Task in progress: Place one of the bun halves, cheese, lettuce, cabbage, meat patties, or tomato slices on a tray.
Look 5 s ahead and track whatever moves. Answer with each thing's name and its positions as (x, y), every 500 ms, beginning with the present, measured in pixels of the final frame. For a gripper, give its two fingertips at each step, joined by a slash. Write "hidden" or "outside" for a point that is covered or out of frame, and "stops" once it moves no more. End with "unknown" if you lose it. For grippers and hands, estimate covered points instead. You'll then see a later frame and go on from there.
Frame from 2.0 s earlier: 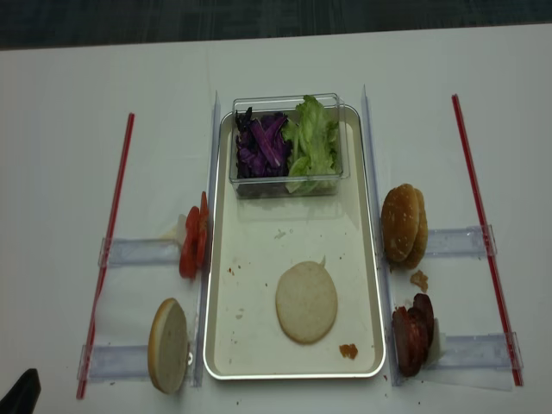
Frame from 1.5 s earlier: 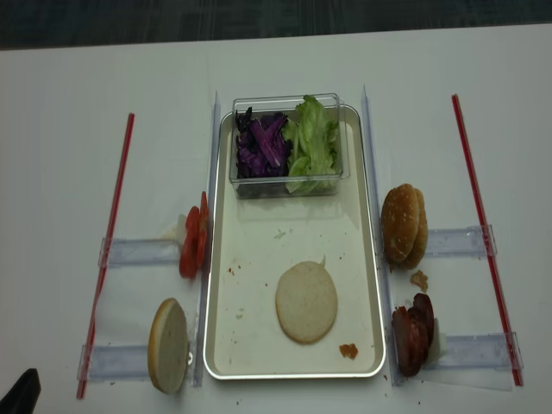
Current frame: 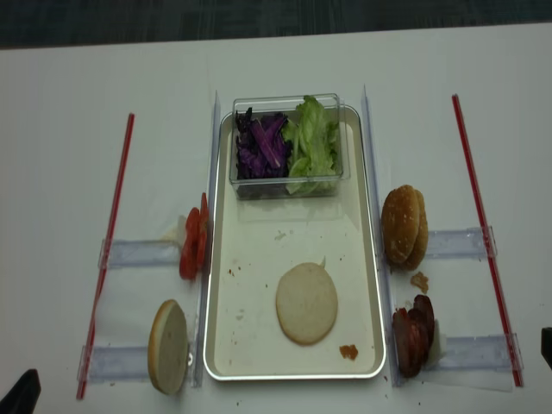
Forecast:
right gripper: outside outside outside outside outside (475, 106)/(514, 105) (463, 92)/(500, 91) (455, 90)/(490, 87) (410, 102)/(445, 93) (347, 120)/(380, 110) (308, 127)/(336, 119)

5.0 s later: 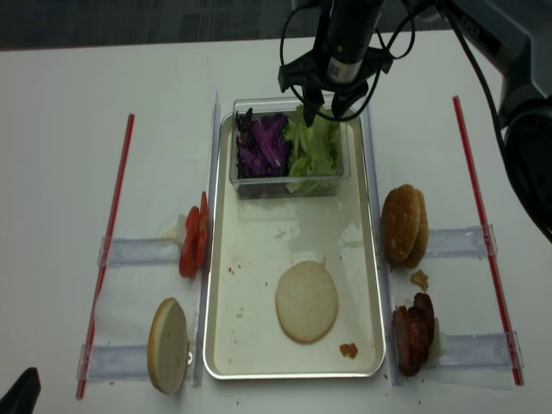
long green lettuce leaf: (317, 140) (317, 140) (317, 140) (317, 139) (317, 138) (317, 135) (314, 125) (314, 130) (315, 181) (306, 233) (305, 270)
right gripper: (309, 126)/(336, 118) (304, 137)/(330, 131) (307, 147)/(332, 141) (311, 149)/(331, 143) (315, 144)/(327, 141) (318, 137)/(323, 136) (315, 126)/(320, 125) (315, 133)/(320, 132) (316, 189)/(321, 189) (308, 239)/(314, 239) (311, 280)/(316, 279)

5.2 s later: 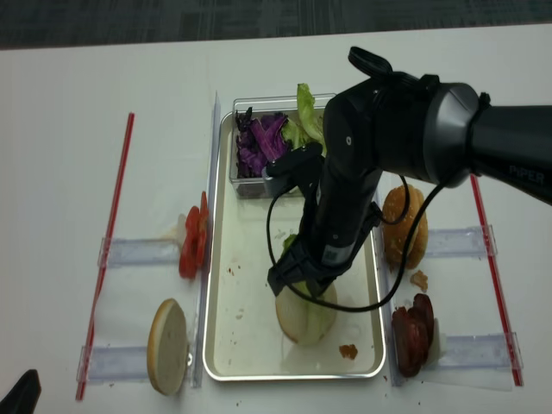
long green lettuce leaf: (304, 285) (302, 291) (300, 298) (299, 304) stops
right gripper: (312, 297)/(317, 296) (310, 302)/(315, 301) (308, 308)/(313, 307) (307, 314)/(315, 310) (304, 321)/(326, 304) (300, 326)/(331, 301) (292, 312)/(325, 287) (286, 271)/(318, 246) (292, 221)/(327, 199) (309, 187)/(344, 170) (356, 143)/(393, 134)

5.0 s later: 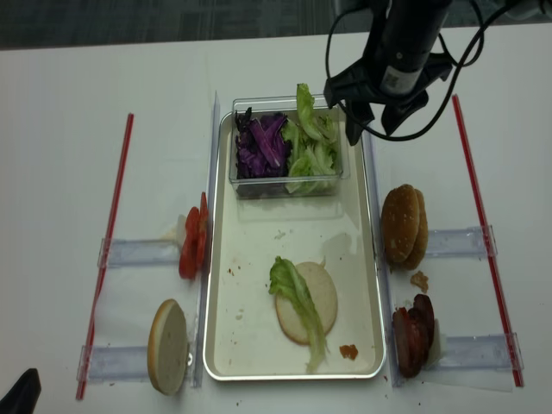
right gripper: (352, 145)/(389, 135) (405, 118)/(443, 112) (444, 104)/(482, 103) (464, 102)/(504, 100) (466, 100)/(505, 98) (478, 112)/(519, 110) (491, 186)/(535, 184) (502, 253)/(546, 252) (508, 306)/(549, 305) (514, 345)/(550, 346) (523, 361)/(550, 364)

